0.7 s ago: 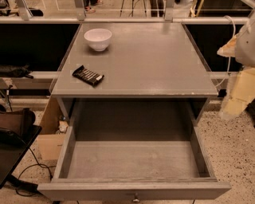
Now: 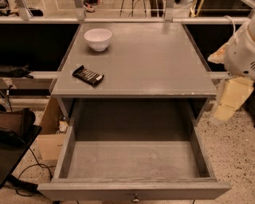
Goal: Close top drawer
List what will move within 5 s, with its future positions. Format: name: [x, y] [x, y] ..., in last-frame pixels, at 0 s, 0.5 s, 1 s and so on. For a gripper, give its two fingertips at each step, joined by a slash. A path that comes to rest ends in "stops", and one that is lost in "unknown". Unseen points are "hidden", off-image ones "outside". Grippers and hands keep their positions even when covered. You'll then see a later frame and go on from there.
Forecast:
gray wooden drawer: [134, 153] [134, 153] [134, 153] [134, 153] [134, 153] [134, 153] [134, 151] [135, 144] [134, 139] [133, 135] [133, 131]
yellow-fingered robot gripper: [208, 59]/[213, 122] [200, 111]/[199, 143] [196, 162]/[194, 175] [194, 196]/[194, 200] outside [169, 202]/[169, 202] [167, 202]/[167, 202] [164, 196]/[165, 199] [162, 188]/[163, 192] [162, 180]/[163, 184] [163, 175]/[163, 178]

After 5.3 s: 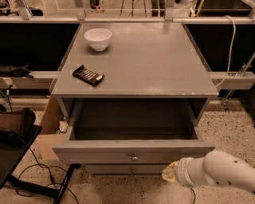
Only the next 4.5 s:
gray wooden drawer: [134, 126] [134, 123] [134, 119] [133, 114] [133, 112] [133, 111] [133, 111] [133, 106] stops
yellow-fingered robot gripper: [162, 172]/[162, 176] [162, 159]/[162, 163] [162, 150]/[162, 154] [162, 144]/[161, 148] [162, 139]/[161, 143] [162, 137]/[161, 145] [163, 135]/[159, 155] [166, 128]/[161, 162] [165, 127]/[159, 155] [163, 135]/[160, 149]

